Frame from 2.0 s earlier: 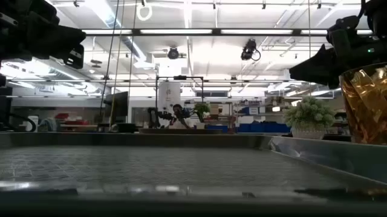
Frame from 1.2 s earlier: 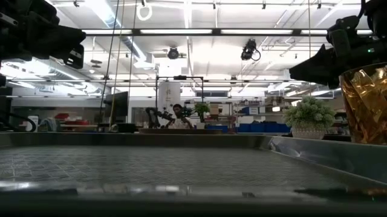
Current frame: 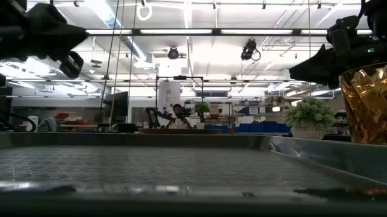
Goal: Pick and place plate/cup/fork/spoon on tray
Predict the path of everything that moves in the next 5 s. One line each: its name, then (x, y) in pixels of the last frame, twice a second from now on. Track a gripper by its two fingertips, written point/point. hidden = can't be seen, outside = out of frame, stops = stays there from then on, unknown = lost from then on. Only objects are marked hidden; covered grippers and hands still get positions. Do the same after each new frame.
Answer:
amber faceted cup: (379, 108) (379, 108) (379, 108) (379, 108) (379, 108) (379, 108) (379, 108) (379, 108) (370, 107) (356, 106) (345, 105)
left gripper: (88, 31)/(86, 35) (106, 36)/(104, 39) (131, 38)/(129, 41) (183, 27)/(180, 32) (236, 31)/(231, 39) (290, 35)/(282, 47) (293, 54)/(286, 66) (288, 61)/(279, 71) (296, 52)/(285, 66) (304, 44)/(288, 61) (310, 50)/(290, 69)
right gripper: (289, 71)/(290, 77) (289, 68)/(290, 75) (288, 64)/(289, 72) (288, 54)/(288, 63) (298, 65)/(298, 68) (308, 77)/(308, 73) (343, 82)/(338, 75) outside outside outside outside

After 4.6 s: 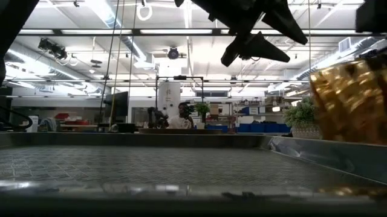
amber faceted cup: (353, 105) (343, 105) (334, 105) (334, 105) (332, 103) (328, 100) (328, 75) (261, 100) (248, 108) stops
left gripper: (306, 43)/(289, 60) (311, 52)/(291, 71) (314, 60)/(292, 80) (313, 65)/(291, 83) (307, 76)/(292, 87) (297, 84)/(291, 86) (295, 66)/(290, 67) (251, 80)/(251, 78) (245, 85)/(244, 81) (242, 79)/(241, 76) (238, 69)/(234, 68)
right gripper: outside outside outside outside outside (386, 112)/(382, 110) (386, 112)/(381, 111) (385, 111)/(380, 110) (385, 111)/(380, 110) (383, 111)/(379, 110) (350, 100)/(348, 98)

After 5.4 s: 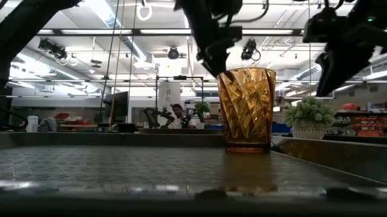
left gripper: (232, 81)/(223, 81) (212, 95)/(209, 95) (177, 104)/(173, 102) (150, 125)/(146, 124) (152, 132)/(146, 130) (151, 132)/(147, 131) (155, 132)/(151, 131) (162, 132)/(158, 131) (179, 119)/(175, 119) (193, 109)/(188, 109) (195, 102)/(188, 102)
right gripper: (319, 96)/(316, 94) (275, 86)/(274, 83) (254, 71)/(255, 70) (256, 64)/(259, 69) (258, 63)/(259, 68) (251, 56)/(253, 61) (246, 49)/(249, 55) (244, 43)/(247, 50) (239, 37)/(242, 45) (236, 36)/(239, 43) (236, 35)/(239, 43)

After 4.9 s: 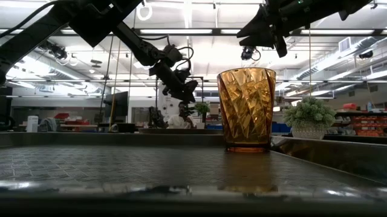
left gripper: (195, 102)/(188, 102) (195, 102)/(188, 102) (195, 102)/(188, 102) (195, 102)/(188, 102) (195, 102)/(188, 102) (195, 102)/(188, 102) (195, 102)/(188, 102) (194, 99)/(187, 100) (192, 94)/(185, 95) (190, 88)/(183, 91) (178, 98)/(170, 100)

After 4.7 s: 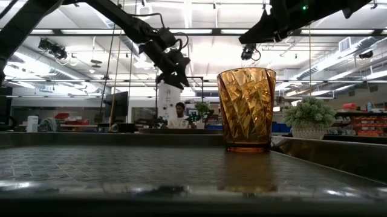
dark round plate: (180, 133) (180, 133) (180, 133) (180, 133) (180, 133) (175, 133) (154, 118) (129, 98) (111, 87) (123, 107) (134, 127)
left gripper: (189, 86)/(183, 89) (170, 105)/(162, 106) (151, 125)/(141, 124) (149, 131)/(137, 130) (146, 133)/(139, 132) (148, 132)/(143, 132) (146, 118)/(142, 118) (142, 100)/(139, 99) (141, 87)/(138, 86) (149, 92)/(145, 91) (156, 96)/(152, 96)
right gripper: (238, 39)/(241, 43) (240, 41)/(242, 45) (242, 43)/(244, 47) (242, 42)/(243, 47) (241, 41)/(243, 45) (241, 40)/(242, 45) (243, 41)/(244, 45) (245, 42)/(247, 45) (248, 40)/(249, 43) (251, 27)/(251, 33) (253, 14)/(252, 24)

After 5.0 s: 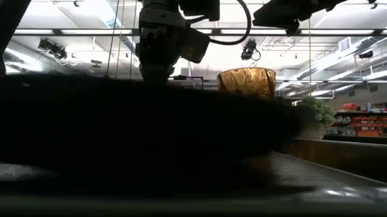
amber faceted cup: (247, 110) (247, 110) (247, 110) (247, 110) (247, 110) (247, 110) (247, 110) (244, 110) (243, 110) (243, 110) (256, 110)
dark round plate: (134, 127) (138, 131) (142, 138) (146, 143) (146, 142) (146, 142) (180, 143) (171, 142) (166, 140) (167, 140) (213, 144)
gray textured tray: (169, 168) (169, 168) (169, 168) (169, 168) (169, 168) (169, 168) (169, 168) (167, 165) (166, 163) (167, 165) (181, 173)
left gripper: (156, 96)/(152, 96) (129, 99)/(123, 98) (103, 98)/(94, 98) (72, 103)/(58, 104) (54, 119)/(36, 119) (64, 130)/(42, 130) (74, 130)/(59, 130) (60, 131)/(47, 131) (44, 127)/(27, 127) (48, 133)/(35, 133) (62, 121)/(47, 120)
right gripper: (253, 14)/(252, 24) (253, 14)/(252, 24) (253, 14)/(253, 24) (252, 15)/(252, 24) (253, 12)/(253, 22) (257, 5)/(255, 15) (261, 8)/(258, 18) (244, 58)/(246, 61) (253, 93)/(250, 90) (254, 95)/(250, 93) (262, 104)/(258, 102)

